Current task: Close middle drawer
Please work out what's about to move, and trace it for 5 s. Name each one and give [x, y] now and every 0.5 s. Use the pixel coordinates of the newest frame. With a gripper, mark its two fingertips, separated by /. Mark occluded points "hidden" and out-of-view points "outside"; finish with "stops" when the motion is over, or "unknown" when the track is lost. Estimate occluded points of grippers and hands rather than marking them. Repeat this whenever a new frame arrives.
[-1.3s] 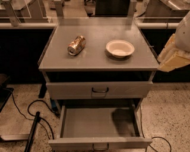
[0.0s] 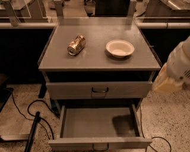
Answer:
robot gripper: [154, 90]/[156, 83] [147, 108]/[149, 99] [147, 111]/[150, 102] [143, 123]/[146, 114] [138, 135]/[142, 126] [134, 143]/[138, 135] [130, 144]/[134, 137] [126, 146]/[130, 139] [122, 148]/[126, 142] [119, 150]/[123, 144] [116, 147]/[120, 142]

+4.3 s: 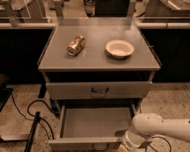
gray drawer with metal handle: [99, 126] [99, 125] [99, 123] [99, 120] [99, 120] [99, 118] [99, 112] stops
robot gripper: [119, 151]/[123, 144] [117, 148]/[121, 143] [115, 145]/[119, 141] [114, 144]/[118, 139] [115, 144]/[118, 139] [110, 149]/[120, 135] [105, 151]/[122, 130] [108, 149]/[121, 132] [113, 142]/[118, 134] [113, 135]/[117, 130] [113, 130]/[116, 126]

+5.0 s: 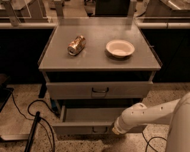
gray drawer with metal handle: [99, 112] [99, 109] [99, 109] [98, 107] [98, 103] stops
robot gripper: [113, 130]/[116, 126] [113, 128]/[116, 123] [113, 128]/[116, 123] [111, 131]/[117, 121] [106, 139]/[118, 116] [107, 137]/[118, 116] [110, 133]/[117, 119] [112, 125]/[117, 118] [113, 119]/[116, 115] [114, 117]/[117, 113] [114, 117]/[117, 113]

